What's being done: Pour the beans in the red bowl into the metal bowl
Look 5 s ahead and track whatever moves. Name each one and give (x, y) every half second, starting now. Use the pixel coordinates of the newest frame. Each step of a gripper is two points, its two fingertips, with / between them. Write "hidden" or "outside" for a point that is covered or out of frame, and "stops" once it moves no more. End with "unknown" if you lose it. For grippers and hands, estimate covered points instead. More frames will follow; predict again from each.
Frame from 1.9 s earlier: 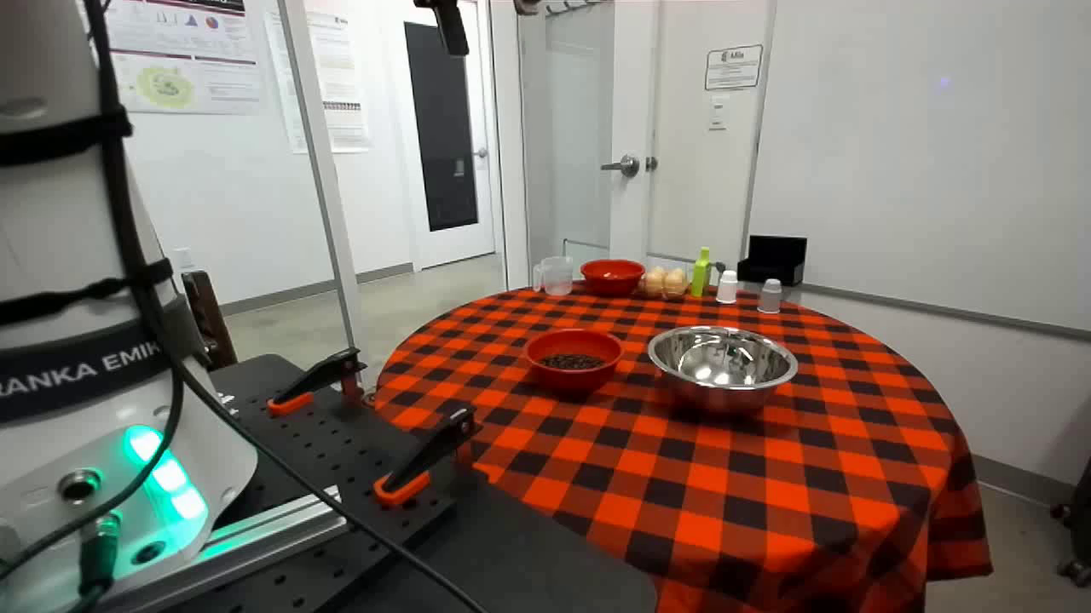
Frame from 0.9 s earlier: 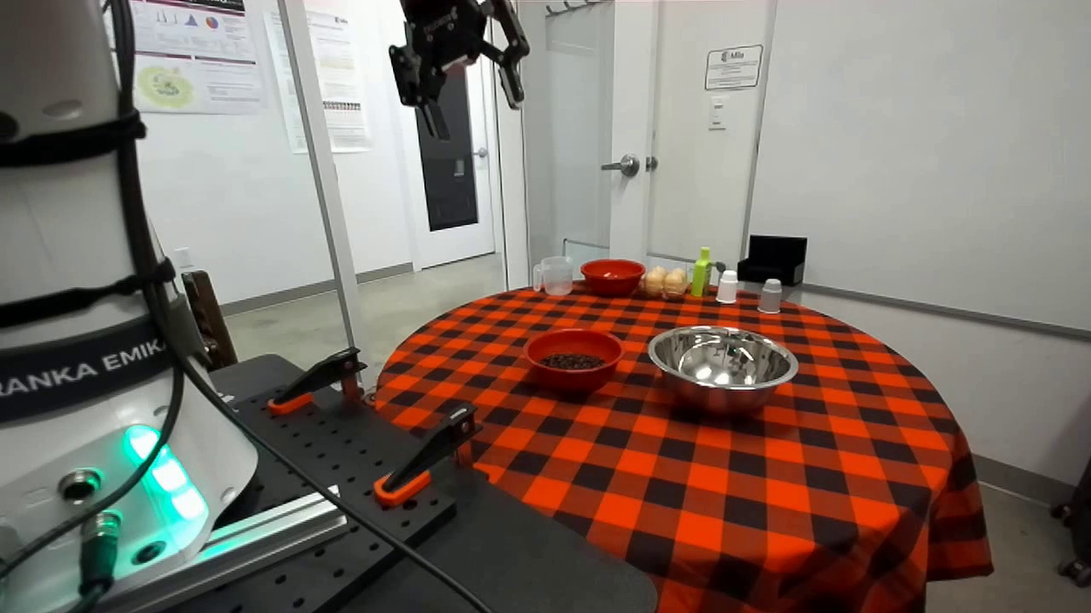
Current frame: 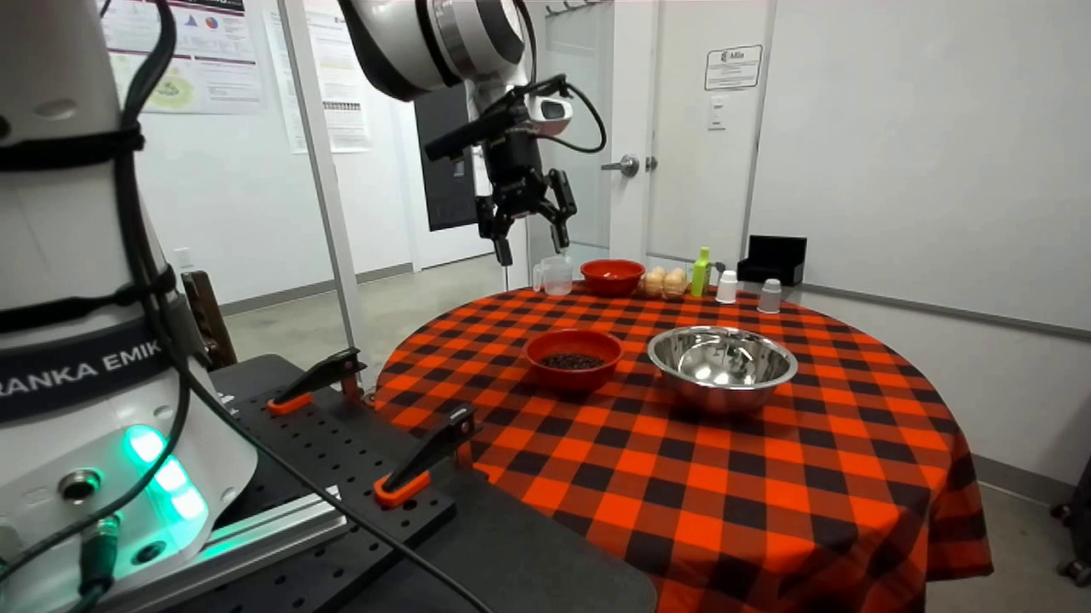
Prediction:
red bowl with beans: (573, 361) (573, 361) (573, 361) (573, 361) (576, 361) (585, 361) (598, 360) (595, 352) (587, 332) (609, 312) (640, 298)
dark beans: (571, 361) (571, 361) (571, 361) (571, 361) (575, 362) (583, 363) (595, 361) (591, 354) (584, 335) (606, 314) (635, 302)
gripper: (563, 252)/(512, 264) (542, 298)/(493, 312) (544, 325)/(497, 338) (554, 345)/(508, 356) (550, 354)/(530, 359) (544, 354)/(540, 355) (561, 349)/(557, 350) (557, 341)/(553, 342) (540, 322)/(536, 323) (561, 304)/(557, 305) (608, 279)/(604, 281)

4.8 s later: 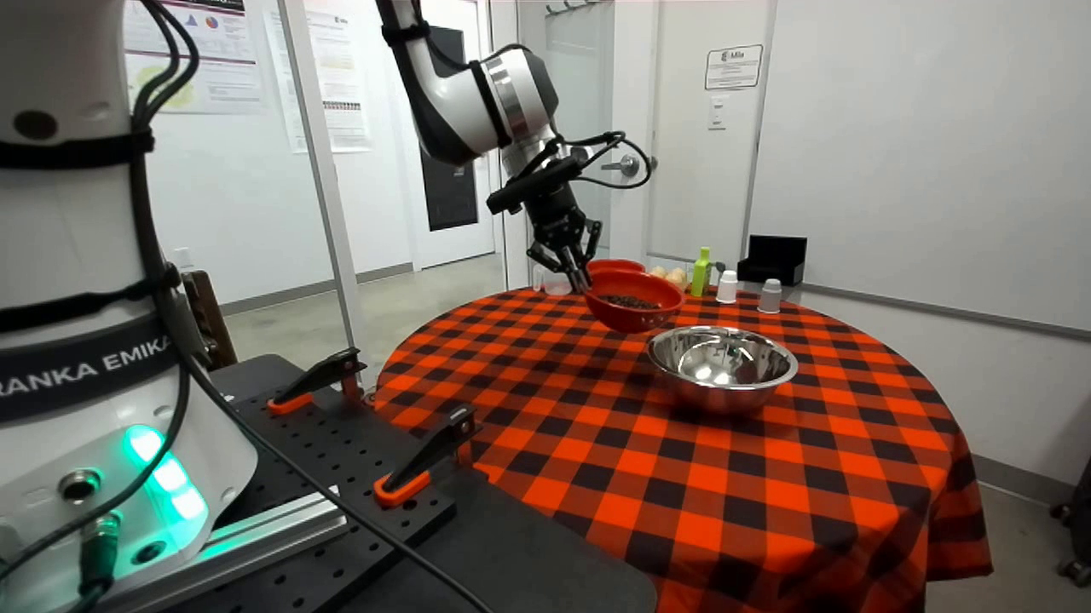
red bowl with beans: (634, 301) (648, 294) (660, 287) (665, 285) (673, 289) (669, 289) (675, 289) (679, 295) (695, 301) (699, 295) (676, 283)
metal bowl: (721, 370) (721, 370) (721, 370) (721, 370) (720, 370) (716, 370) (713, 370) (711, 370) (706, 370) (697, 369) (696, 369)
dark beans: (631, 303) (643, 299) (653, 297) (659, 300) (671, 307) (665, 308) (672, 312) (676, 319) (695, 328) (708, 338) (702, 350)
gripper: (587, 291)/(583, 293) (625, 271)/(621, 272) (618, 269)/(613, 269) (635, 260)/(630, 260) (644, 265)/(640, 263) (648, 257)/(645, 254) (657, 254)/(655, 251) (658, 259)/(656, 256) (671, 266)/(668, 264) (672, 274)/(668, 273) (683, 276)/(678, 277)

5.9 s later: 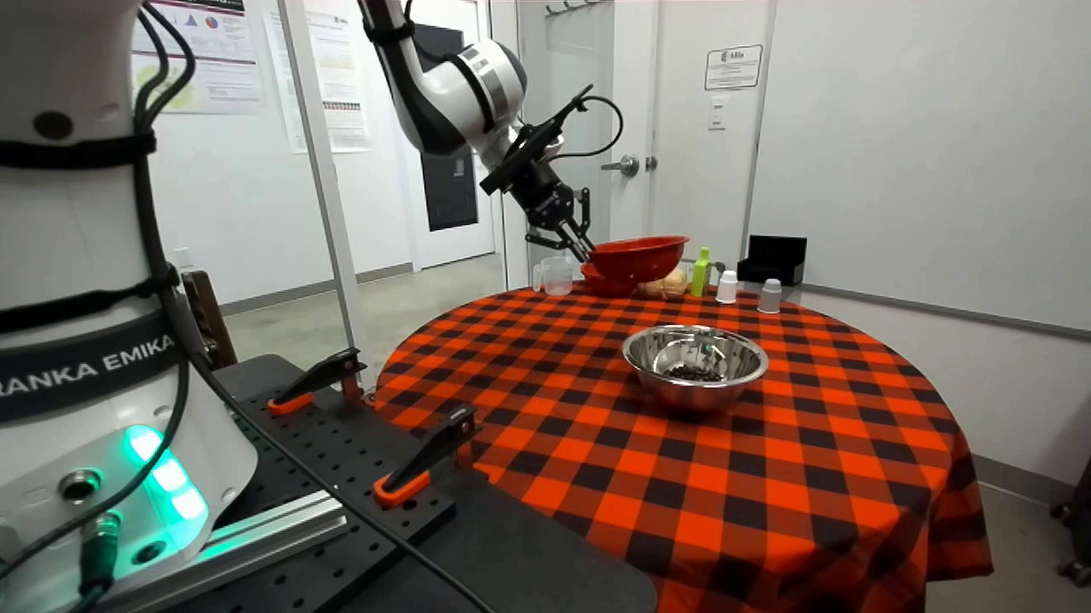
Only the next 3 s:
red bowl with beans: (636, 261) (605, 303) (576, 341) (566, 345) (555, 348) stops
gripper: (596, 258)/(593, 260) (557, 295)/(554, 298) (536, 339)/(533, 342) (518, 343)/(514, 345) (526, 328)/(503, 338) (540, 274)/(498, 289) (549, 209)/(499, 222)

